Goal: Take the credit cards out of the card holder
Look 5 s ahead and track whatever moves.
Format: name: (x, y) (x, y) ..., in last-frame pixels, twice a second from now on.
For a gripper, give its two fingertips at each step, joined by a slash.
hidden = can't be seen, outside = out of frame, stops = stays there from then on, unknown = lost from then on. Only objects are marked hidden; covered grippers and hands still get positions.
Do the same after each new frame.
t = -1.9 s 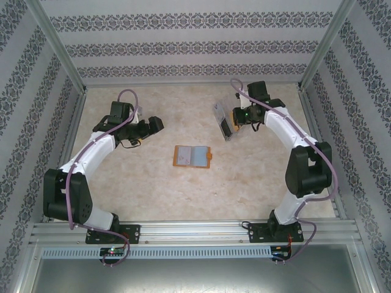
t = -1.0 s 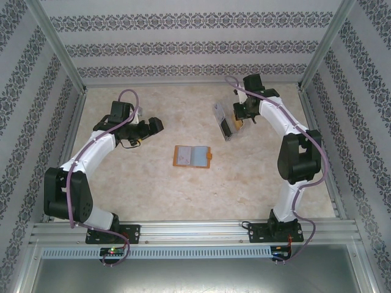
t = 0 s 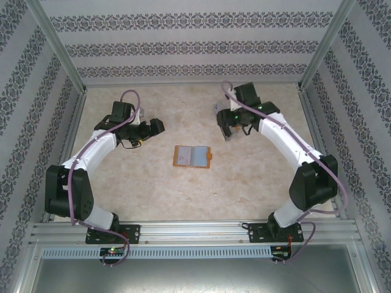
white credit card: (184, 156) (184, 156) (186, 155) (188, 154) (188, 154) (188, 154) (190, 154) stops
black credit card: hidden hidden hidden hidden hidden hidden (186, 155) (183, 155) (179, 154) stops
robot's left gripper: (147, 137)/(163, 129) (153, 142)/(168, 134) (168, 154)/(179, 147) (178, 154)/(183, 150) (180, 154)/(186, 150) (182, 156)/(187, 153) (185, 155)/(190, 152) (186, 153)/(186, 153) (181, 151)/(185, 150) (188, 151)/(196, 147) (178, 150)/(184, 147)
robot's right gripper: (220, 119)/(232, 117) (196, 152)/(205, 151) (196, 155)/(204, 154) (197, 154)/(205, 153) (197, 154)/(205, 153) (197, 154)/(205, 153) (197, 154)/(205, 153) (198, 155)/(207, 154) (208, 147)/(219, 148) (208, 146)/(219, 147) (199, 150)/(204, 150)

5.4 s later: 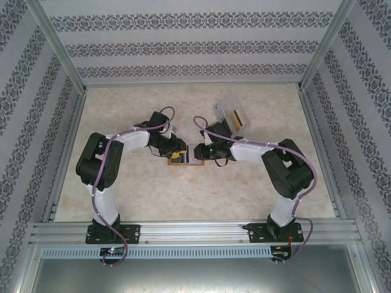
white credit card: (192, 154) (192, 154) (192, 154) (192, 154) (192, 153) (190, 153) (189, 153) (189, 153) (188, 153) (185, 144) (180, 130)
robot's left gripper: (182, 154)/(187, 151) (184, 153)/(187, 151) (183, 154)/(187, 151) (184, 154)/(188, 151) (186, 153)/(188, 151) (185, 153)/(185, 153) (182, 153)/(185, 151) (184, 155)/(187, 153) (186, 153)/(186, 153) (175, 139)/(175, 139) (170, 125)/(170, 125)
robot's right gripper: (195, 154)/(200, 153) (196, 155)/(199, 155) (195, 155)/(198, 155) (195, 156)/(198, 156) (195, 156)/(198, 156) (195, 156)/(198, 156) (195, 156)/(198, 156) (195, 156)/(198, 156) (195, 156)/(198, 156) (194, 154)/(200, 154) (183, 132)/(194, 133)

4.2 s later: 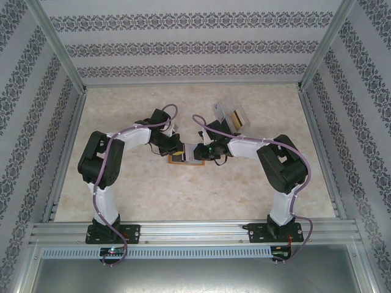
white credit card: (188, 153) (183, 139) (179, 126) (175, 116) (173, 116) (176, 116) (195, 115) (203, 114) (212, 113) (219, 112) hidden
robot's left gripper: (183, 151)/(183, 151) (172, 137)/(172, 137) (171, 123)/(171, 123) (174, 118)/(174, 118) (169, 117)/(169, 117) (161, 123)/(166, 118) (135, 131)/(153, 123) (131, 132)/(151, 125) (131, 132)/(151, 125) (131, 132)/(150, 125) (138, 135)/(156, 128)
robot's right gripper: (195, 156)/(198, 156) (191, 146)/(199, 147) (179, 124)/(188, 127) (177, 118)/(180, 121) (180, 117)/(181, 119) (181, 121)/(181, 121) (205, 116)/(205, 116) (219, 105)/(219, 105) (220, 108)/(220, 108) (219, 111)/(222, 110) (212, 110)/(223, 109)

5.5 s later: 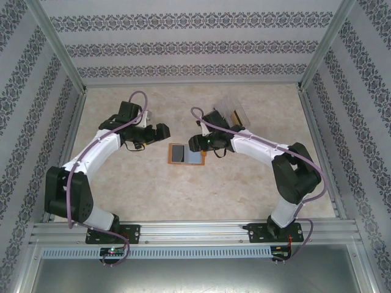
black credit card: (178, 153) (178, 153) (178, 153) (178, 153) (178, 153) (178, 153) (178, 154) (179, 154) (180, 154) (185, 153) (195, 146)
robot's left gripper: (152, 142)/(169, 135) (168, 150)/(179, 144) (174, 150)/(179, 148) (174, 150)/(175, 149) (174, 151)/(174, 151) (174, 151)/(174, 151) (173, 151)/(174, 151) (173, 153)/(174, 152) (174, 153)/(174, 153) (174, 153)/(174, 153) (175, 149)/(178, 147)
robot's right gripper: (191, 145)/(202, 143) (183, 147)/(190, 149) (183, 150)/(187, 151) (183, 153)/(186, 154) (182, 153)/(185, 154) (181, 154)/(183, 154) (182, 154)/(183, 154) (186, 154)/(186, 155) (182, 153)/(184, 154) (188, 153)/(189, 153) (198, 146)/(199, 146)

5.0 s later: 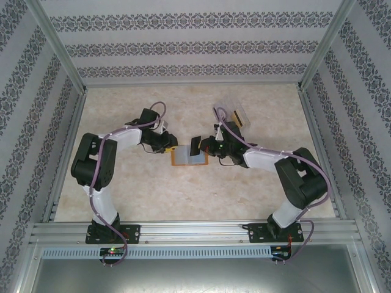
black credit card: (195, 146) (193, 139) (190, 133) (189, 129) (197, 126) (215, 118) (219, 116) (219, 116) (218, 115) (217, 115) hidden
robot's left gripper: (175, 148)/(178, 146) (180, 135)/(185, 130) (186, 128)/(187, 126) (187, 126)/(187, 126) (178, 136)/(183, 130) (154, 145)/(168, 136) (147, 145)/(163, 136) (147, 145)/(163, 137) (148, 145)/(163, 137) (148, 146)/(163, 137) (156, 148)/(167, 142)
robot's right gripper: (199, 146)/(199, 146) (198, 136)/(198, 136) (194, 130)/(194, 130) (190, 126)/(191, 127) (198, 126)/(198, 126) (220, 118)/(220, 118) (224, 124)/(224, 124) (226, 123)/(226, 123) (226, 123)/(226, 123) (223, 123)/(229, 121) (204, 136)/(213, 135)

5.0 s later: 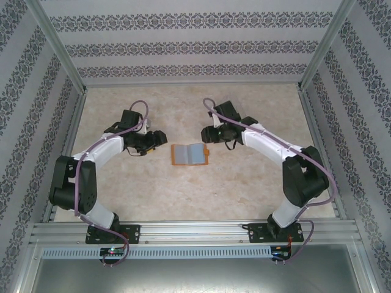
robot's left gripper: (156, 148)/(167, 142) (174, 152)/(182, 149) (174, 157)/(181, 154) (178, 157)/(183, 155) (180, 157)/(183, 156) (161, 142)/(173, 138) (104, 139)/(126, 129) (97, 148)/(118, 139) (105, 141)/(126, 137) (115, 139)/(135, 139) (115, 134)/(136, 133)
robot's right gripper: (204, 136)/(214, 134) (195, 148)/(204, 149) (199, 154)/(208, 155) (200, 156)/(206, 156) (200, 156)/(204, 156) (201, 146)/(212, 147) (252, 125)/(276, 130) (269, 136)/(291, 142) (260, 130)/(282, 133) (252, 132)/(273, 132) (254, 131)/(275, 132)

